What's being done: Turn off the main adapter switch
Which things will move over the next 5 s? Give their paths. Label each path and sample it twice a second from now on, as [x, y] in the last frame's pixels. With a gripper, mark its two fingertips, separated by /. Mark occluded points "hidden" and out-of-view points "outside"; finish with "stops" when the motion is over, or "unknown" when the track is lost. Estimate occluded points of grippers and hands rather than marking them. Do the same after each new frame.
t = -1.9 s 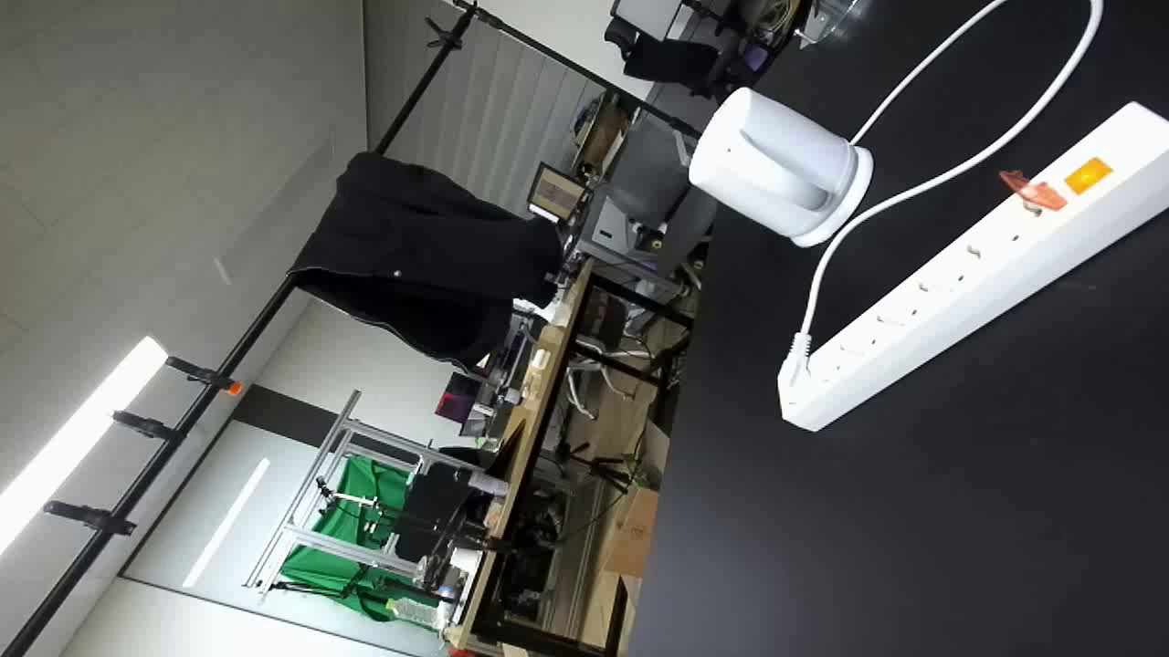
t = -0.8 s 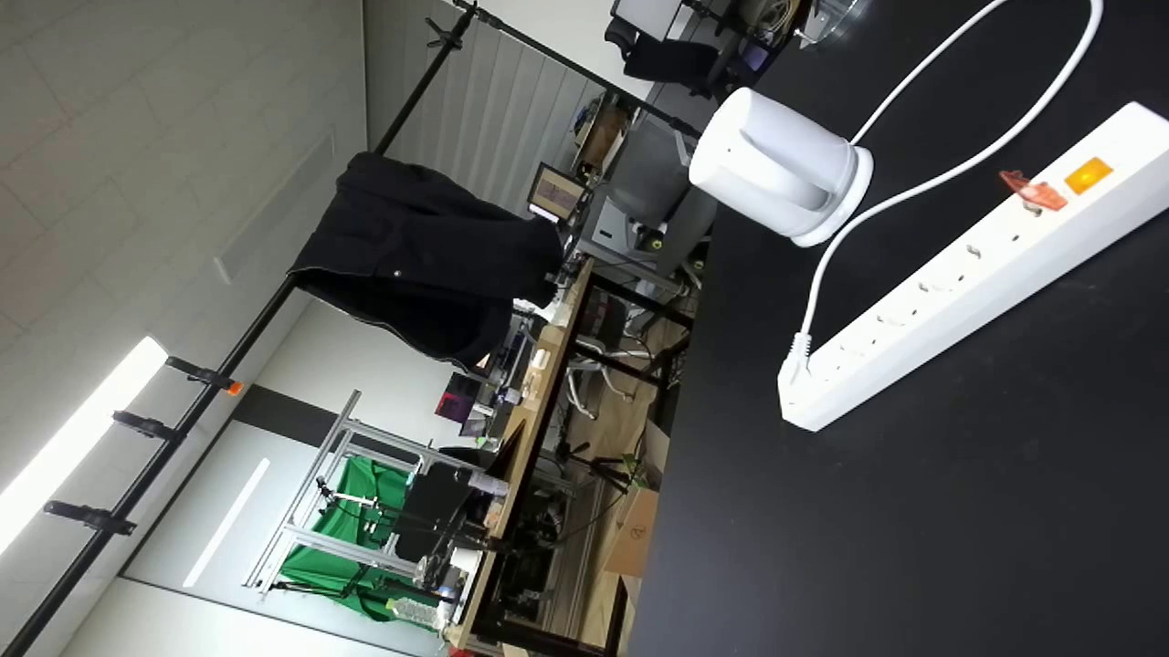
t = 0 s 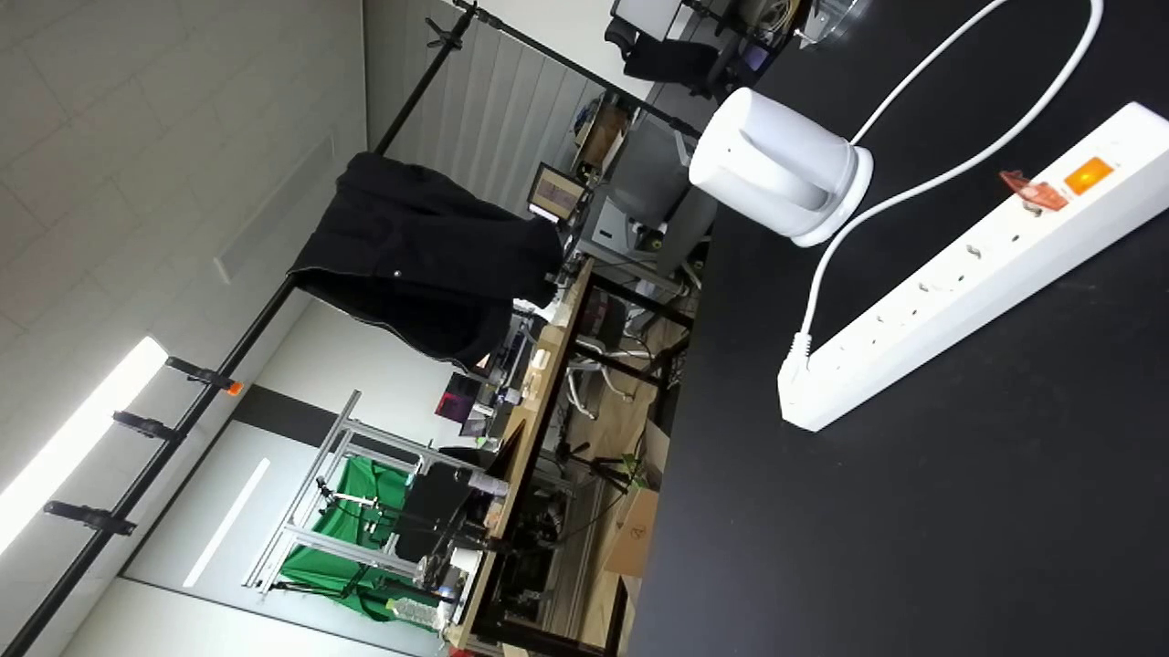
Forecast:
white power strip: [981, 270] [981, 270] [981, 270] [981, 270] [981, 270] [981, 270] [980, 272] [964, 288] [941, 305] stops
gripper: outside outside outside outside outside [1042, 105]/[1050, 90] [1060, 158]/[1070, 144] [1036, 203]/[1047, 191] [998, 227]/[1009, 215] [995, 237]/[1006, 225] [1006, 229]/[1017, 216]

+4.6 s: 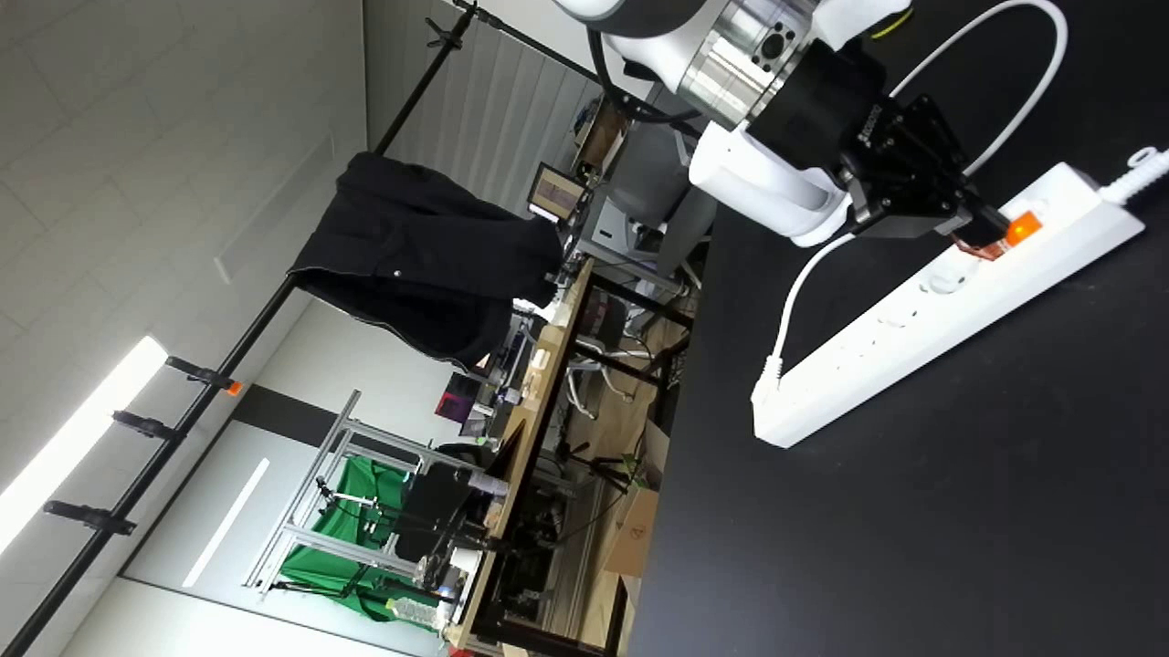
gripper: [996, 239]/[1006, 226] [1009, 226]/[1020, 213] [1023, 213]/[1034, 200] [1035, 199]/[1046, 186] [1043, 172]/[1052, 161] [1016, 179]/[1025, 168] [1010, 187]/[1019, 176] [1019, 189]/[1028, 178] [1029, 188]/[1040, 177] [1027, 196]/[1038, 185] [1032, 210]/[1043, 198]

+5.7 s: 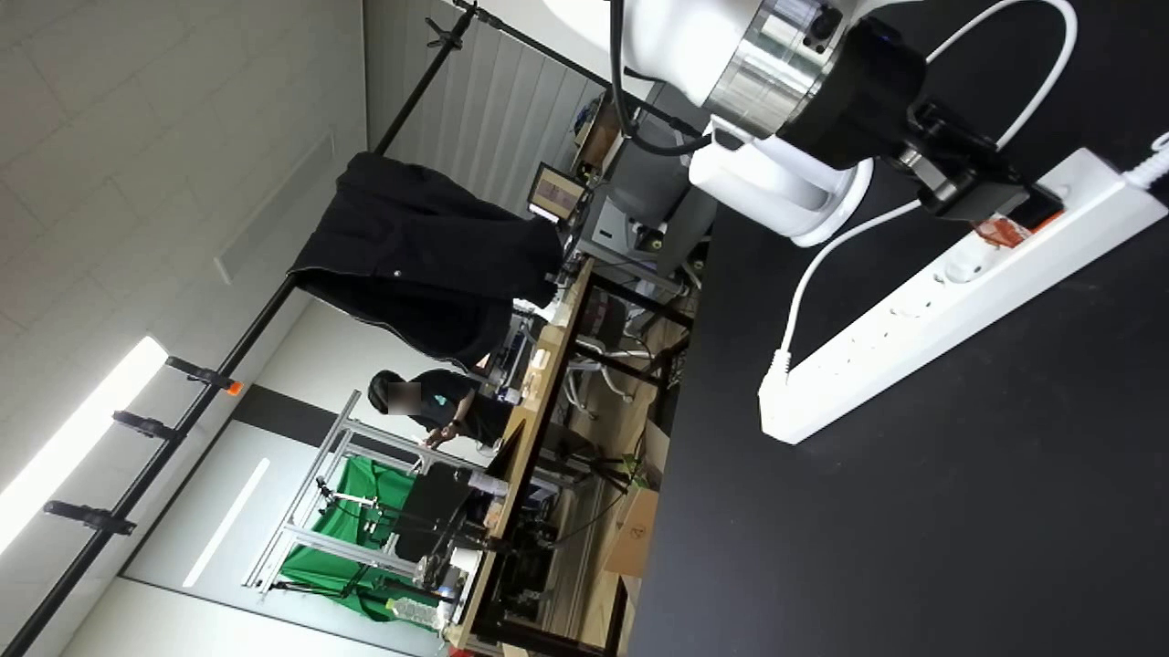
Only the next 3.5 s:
gripper: [1045, 221]/[1058, 208] [1045, 223]/[1058, 208] [1047, 224]/[1061, 208] [1047, 224]/[1061, 208] [1021, 221]/[1034, 206] [982, 196]/[993, 182] [1016, 200]/[1027, 185] [985, 199]/[996, 183]

